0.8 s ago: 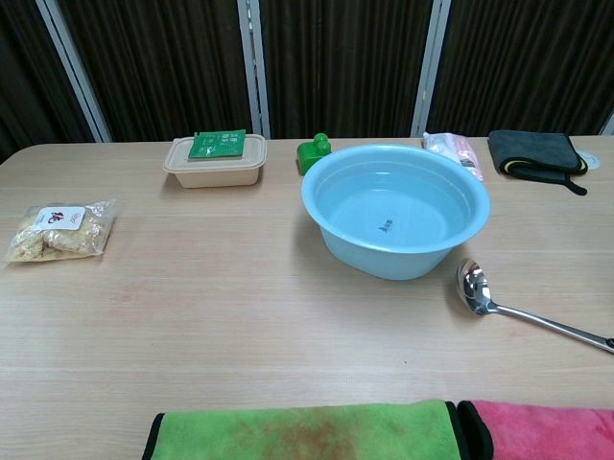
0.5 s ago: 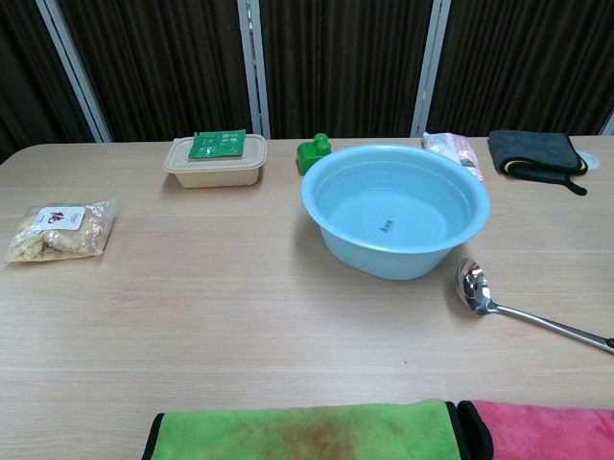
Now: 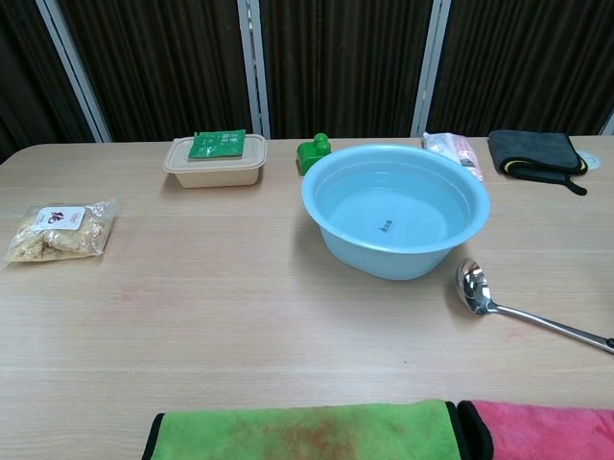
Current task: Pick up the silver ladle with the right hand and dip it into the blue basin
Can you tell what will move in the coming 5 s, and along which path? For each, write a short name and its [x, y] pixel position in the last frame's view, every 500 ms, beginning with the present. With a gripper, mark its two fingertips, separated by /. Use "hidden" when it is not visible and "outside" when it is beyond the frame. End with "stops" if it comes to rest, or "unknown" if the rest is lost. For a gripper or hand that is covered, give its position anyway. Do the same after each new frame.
silver ladle: [535, 314] [535, 314] [535, 314] [535, 314] [535, 314] [535, 314] [535, 314] [535, 315] [535, 315] [534, 323] [555, 357]
right gripper with orange fingertips: outside outside [596, 302]/[612, 334] [570, 299]/[590, 332] [547, 296]/[565, 331] [545, 295]/[562, 329] [562, 309]/[579, 342] [583, 328]/[605, 361] [577, 328]/[600, 359] [576, 329]/[586, 347] [578, 333]/[586, 345]

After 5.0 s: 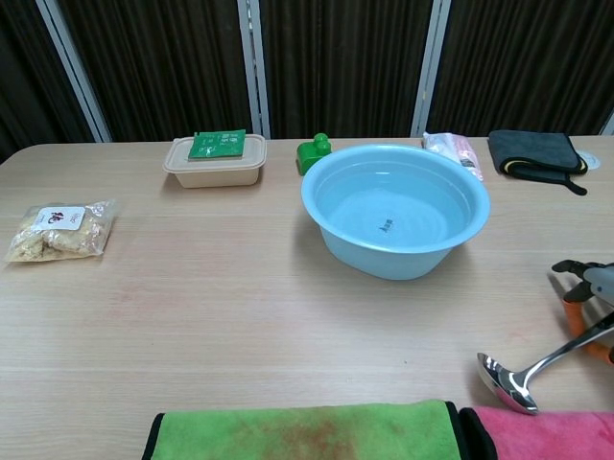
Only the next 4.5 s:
silver ladle: [555, 357] [550, 357] [552, 333] [558, 273] [548, 215] [505, 190] [464, 196] [438, 208] [431, 213] [431, 185]
right gripper with orange fingertips: [578, 333]/[586, 345] [605, 323]/[609, 336] [612, 304]/[612, 318] [612, 242]/[612, 255] [612, 177]/[612, 191] [563, 157]/[566, 170] [505, 169]/[509, 181] [477, 188]/[480, 199] [467, 195]/[470, 205] [472, 158]/[475, 170]

